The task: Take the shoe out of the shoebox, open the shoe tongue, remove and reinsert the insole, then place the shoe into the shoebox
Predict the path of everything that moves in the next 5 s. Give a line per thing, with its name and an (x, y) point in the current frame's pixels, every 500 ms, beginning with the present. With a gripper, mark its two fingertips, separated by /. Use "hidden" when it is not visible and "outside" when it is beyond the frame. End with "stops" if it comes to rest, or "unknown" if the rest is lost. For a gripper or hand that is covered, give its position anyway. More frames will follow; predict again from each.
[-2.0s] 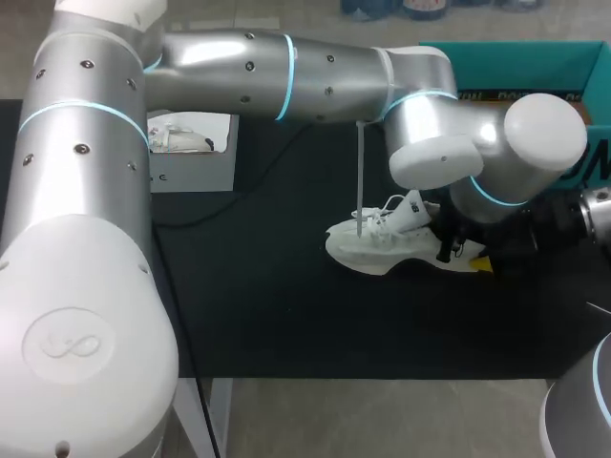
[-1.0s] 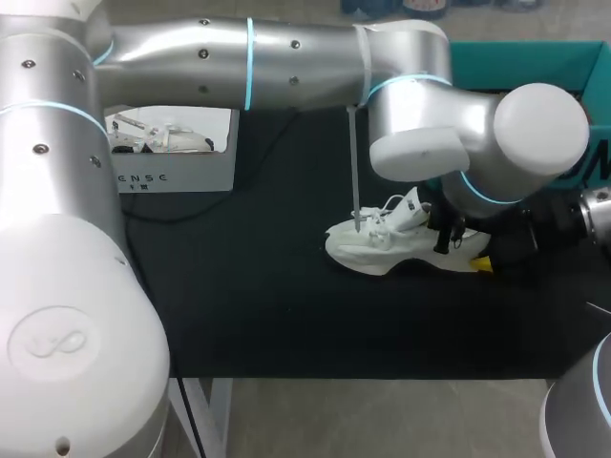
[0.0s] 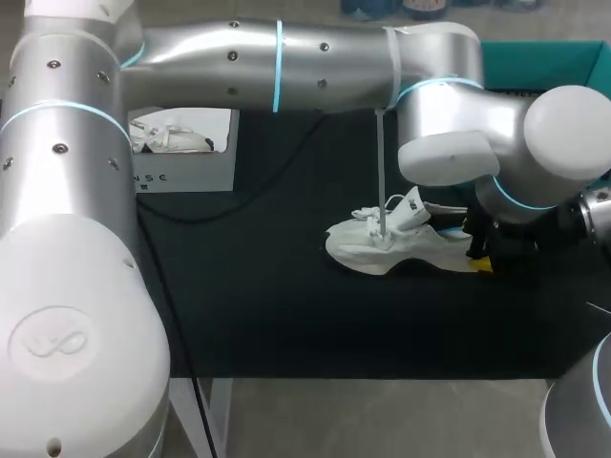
blue and black insole: (434, 233) (434, 232) (434, 231) (436, 230) (451, 221) (474, 194) (462, 169) (423, 158) (407, 152) (408, 151) (418, 148)
robot's left gripper: (469, 228)/(469, 229) (464, 220)/(460, 237) (463, 219)/(461, 231) (467, 224)/(467, 226) (497, 219)/(497, 221) (518, 183)/(517, 185) (470, 159)/(470, 161) (418, 146)/(417, 149) (407, 141)/(407, 143) (407, 140)/(406, 142) (416, 140)/(416, 142)

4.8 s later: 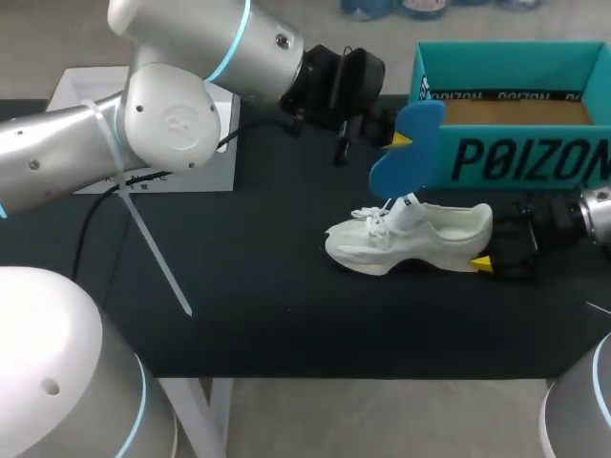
blue and black insole: (408, 151) (433, 145) (406, 149) (379, 153) (366, 158) (375, 164) (380, 167) stops
robot's left gripper: (407, 140)/(406, 142) (433, 127)/(433, 129) (395, 108)/(395, 108) (375, 118)/(374, 118) (358, 132)/(358, 132) (373, 140)/(373, 141) stops
robot's right gripper: (470, 264)/(465, 233) (470, 264)/(465, 233) (470, 264)/(465, 233) (470, 264)/(464, 233) (470, 264)/(465, 233) (470, 264)/(465, 233) (470, 265)/(465, 232) (485, 264)/(481, 229) (539, 249)/(532, 213) (548, 230)/(539, 193) (527, 222)/(518, 187)

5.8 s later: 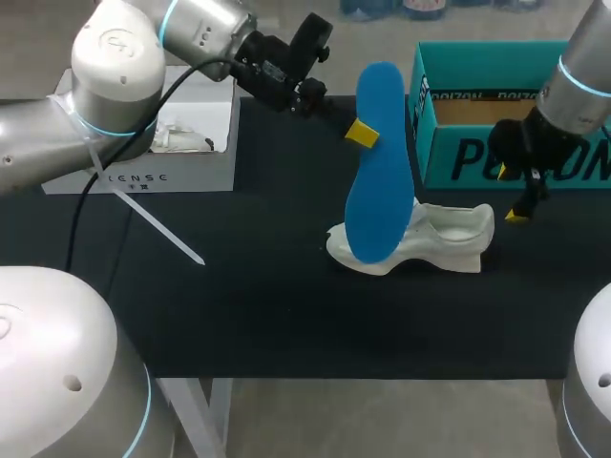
white sneaker: (411, 239) (411, 239) (411, 239) (410, 238) (409, 236) (409, 236) (409, 236) (409, 236) (409, 236) (409, 233) (429, 224)
robot's right gripper: (511, 219)/(504, 183) (512, 219)/(505, 184) (512, 219)/(505, 184) (494, 215)/(490, 180) (493, 205)/(492, 170) (500, 210)/(497, 174) (474, 211)/(472, 177) (459, 222)/(459, 190) (449, 225)/(449, 203) (448, 218)/(448, 215) (477, 203)/(477, 201)

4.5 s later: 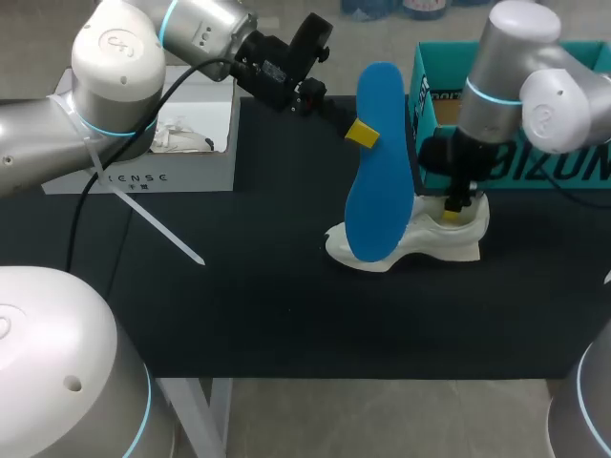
white sneaker: (409, 233) (429, 224) (441, 222) (443, 228) (452, 232) (460, 236) (464, 238) (466, 240) (466, 240) (461, 243) (454, 248)
robot's right gripper: (448, 218)/(448, 215) (477, 203)/(477, 201) (483, 204)/(483, 202) (485, 226)/(486, 224) (500, 238)/(502, 237) (504, 246)/(506, 245) (507, 265)/(510, 265) (505, 269)/(507, 268) (503, 274)/(506, 275) (488, 282)/(491, 283) (480, 289)/(483, 289)

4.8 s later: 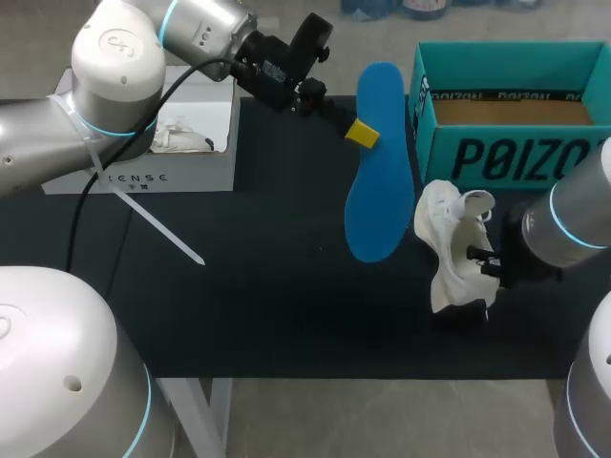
robot's right gripper: (484, 285)/(487, 285) (476, 289)/(483, 291) (464, 262)/(504, 270) (481, 240)/(526, 249) (482, 240)/(528, 250) (532, 194)/(564, 215) (548, 168)/(557, 206) (522, 149)/(521, 193) (470, 154)/(470, 198) (459, 155)/(459, 199) (459, 155)/(459, 199)

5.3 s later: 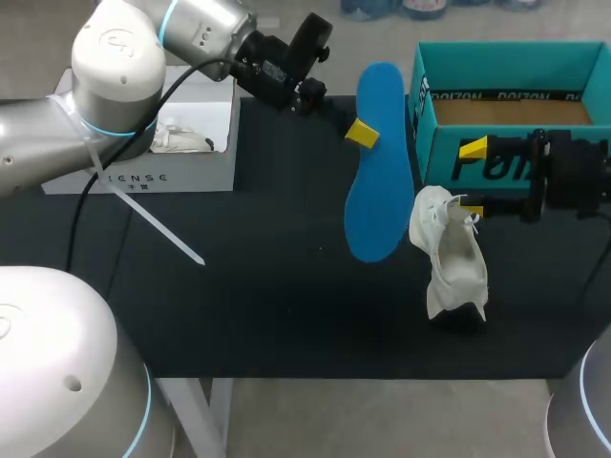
blue and black insole: (380, 167) (375, 179) (374, 237) (375, 258) (373, 259) (373, 260) (379, 258) (383, 258) (383, 250) (380, 226) (378, 207)
robot's left gripper: (374, 140)/(374, 140) (365, 163)/(364, 165) (358, 242)/(357, 244) (363, 255)/(363, 257) (362, 257)/(362, 259) (361, 258)/(361, 260) (376, 240)/(376, 243) (376, 264)/(375, 267) (370, 257)/(370, 259) (358, 228)/(358, 230) (371, 209)/(370, 211)

